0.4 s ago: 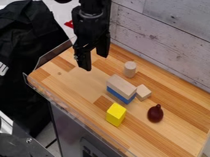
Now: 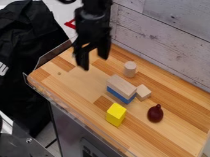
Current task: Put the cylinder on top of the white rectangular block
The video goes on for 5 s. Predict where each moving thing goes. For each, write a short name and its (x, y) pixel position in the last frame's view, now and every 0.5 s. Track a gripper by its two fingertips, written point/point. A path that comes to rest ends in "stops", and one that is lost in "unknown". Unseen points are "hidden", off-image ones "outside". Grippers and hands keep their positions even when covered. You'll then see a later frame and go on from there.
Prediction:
light wooden cylinder: (130, 69) (130, 69) (130, 69) (130, 69) (130, 69) (130, 69) (130, 69) (130, 70) (128, 65) (126, 60) (124, 59)
black robot gripper: (86, 70)/(105, 59) (95, 64)/(116, 59) (105, 58)/(128, 59) (113, 53)/(137, 59) (113, 58)/(136, 65) (114, 64)/(136, 70) (117, 69)/(137, 75) (121, 72)/(137, 76) (119, 68)/(135, 71) (116, 62)/(133, 66) (114, 62)/(131, 66)

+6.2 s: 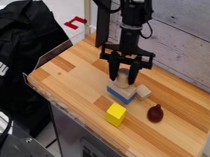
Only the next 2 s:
black robot gripper: (113, 80)/(131, 85) (112, 81)/(131, 85) (107, 80)/(134, 85) (109, 62)/(139, 67) (111, 59)/(140, 67)

